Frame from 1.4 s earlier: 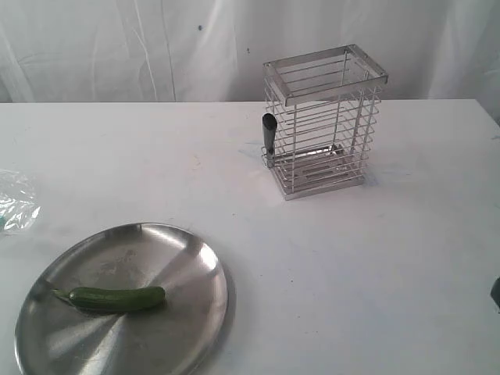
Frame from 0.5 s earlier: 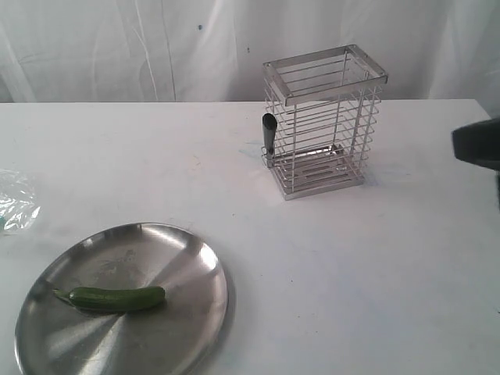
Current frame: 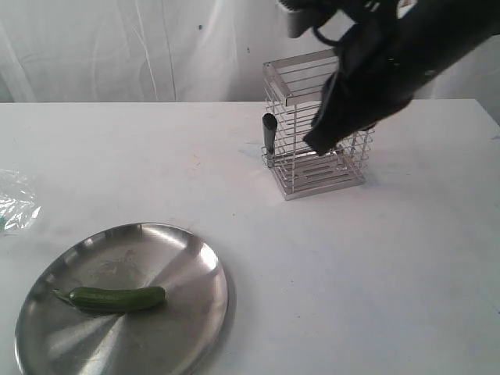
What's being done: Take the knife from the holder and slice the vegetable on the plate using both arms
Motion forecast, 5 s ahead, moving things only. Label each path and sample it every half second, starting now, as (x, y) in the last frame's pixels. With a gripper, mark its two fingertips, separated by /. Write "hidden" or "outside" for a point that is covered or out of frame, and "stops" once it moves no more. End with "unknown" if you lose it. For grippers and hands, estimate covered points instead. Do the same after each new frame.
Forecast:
black knife: (270, 141) (270, 141) (270, 141) (271, 135) (274, 123) (285, 102) (306, 73) (263, 80) (240, 161) (218, 223) (202, 280)
wire knife holder: (322, 123) (322, 123) (322, 123) (319, 123) (313, 123) stops
right gripper: (311, 142)/(330, 145) (288, 141)/(308, 139) (266, 139)/(285, 134) (260, 132)/(278, 126) (266, 113)/(282, 110) (280, 86)/(297, 86) (301, 50)/(323, 52) (260, 62)/(278, 70) (237, 155)/(245, 148) (207, 221)/(211, 210) (191, 286)/(196, 274)

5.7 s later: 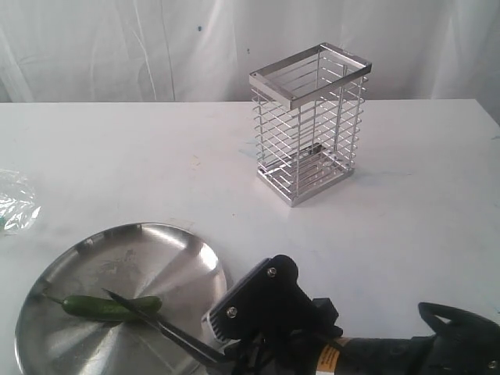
black knife: (178, 337) (164, 352) (170, 332) (176, 322) (181, 318) (186, 317) (192, 329) (204, 325) (210, 320) (223, 311) (249, 313)
green cucumber: (109, 308) (105, 317) (112, 305) (119, 299) stops
right gripper: (209, 367)/(216, 357) (191, 373)/(200, 367) (202, 366)/(209, 357) (201, 354)/(210, 346) (200, 347)/(210, 340) (199, 344)/(211, 337) (207, 360)/(218, 353) (218, 357)/(229, 350) (221, 355)/(232, 349) (226, 340)/(239, 336) (246, 337)/(262, 336)

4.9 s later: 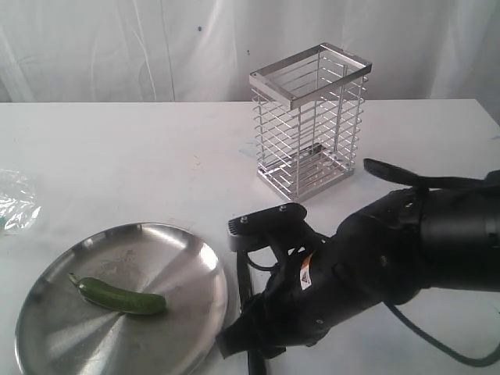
black knife: (250, 312) (248, 315) (249, 319) (250, 319) (255, 315) (251, 292) (219, 306) (207, 334) (199, 341) (198, 336) (197, 330)
right gripper: (247, 335)/(262, 334) (245, 347)/(265, 347) (244, 361)/(269, 361) (246, 367)/(271, 365) (262, 358)/(284, 353) (266, 335)/(285, 329) (238, 349)/(257, 344) (221, 368)/(237, 361) (215, 373)/(232, 367) (207, 360)/(231, 353) (200, 347)/(231, 340)

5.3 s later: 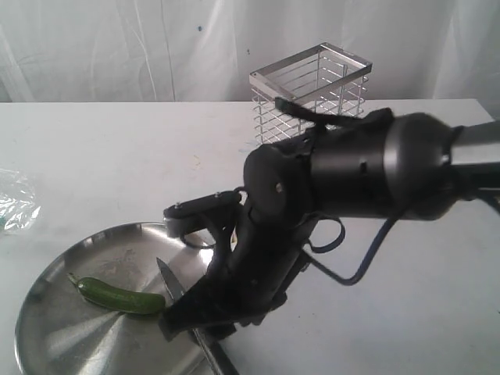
black knife: (196, 327) (197, 324) (198, 323) (197, 323) (197, 323) (196, 323) (180, 324) (178, 327) (177, 327) (177, 328) (176, 315)
green cucumber: (120, 298) (120, 298) (120, 298) (120, 298) (120, 298) (120, 298) (112, 294) (112, 294) (112, 294) (112, 294) (103, 302)
right gripper: (195, 339)/(230, 331) (233, 325)/(265, 317) (223, 336)/(249, 335) (221, 349)/(245, 352) (214, 345)/(240, 347) (203, 358)/(224, 362) (183, 365)/(205, 369) (179, 371)/(201, 373) (178, 373)/(199, 373) (174, 373)/(197, 373) (181, 373)/(202, 373)

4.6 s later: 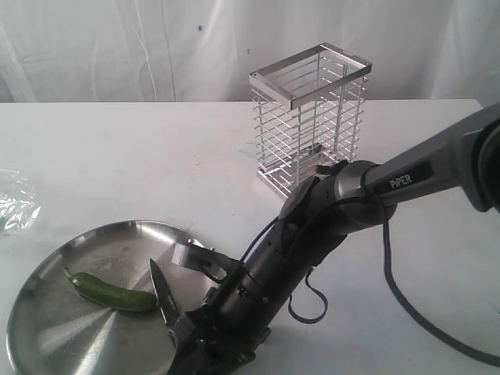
black knife: (177, 328) (176, 312) (196, 312) (186, 327) (145, 330) (131, 333) (131, 339) (130, 345) (133, 350) (129, 353) (125, 353)
green cucumber: (112, 294) (101, 304) (95, 316) (93, 323) stops
right gripper: (173, 373)/(197, 373) (183, 373)/(203, 373) (216, 366)/(232, 363) (200, 368)/(215, 365) (151, 373)/(166, 373) (135, 373)/(151, 373) (133, 373)/(149, 373) (131, 373)/(147, 373) (127, 373)/(142, 373) (119, 373)/(135, 373) (116, 373)/(131, 373)
left gripper: outside outside outside outside outside outside outside outside (78, 234)/(80, 218) (89, 247)/(92, 231) (103, 258)/(107, 241)

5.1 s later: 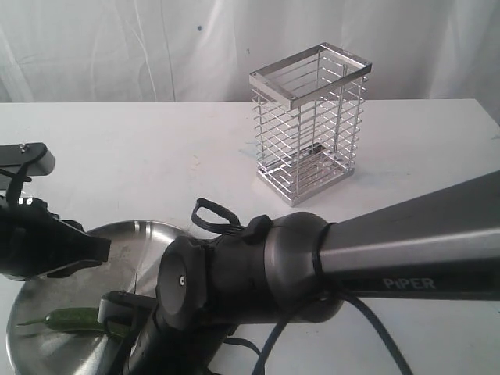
left gripper: (105, 259)/(109, 242) (120, 262)/(123, 246) (114, 225)/(123, 203) (121, 204)/(125, 190) (135, 221)/(136, 210) (139, 253)/(142, 240) (134, 295)/(147, 281) (123, 314)/(141, 294) (118, 318)/(139, 296) (128, 298)/(143, 281) (113, 295)/(125, 279)

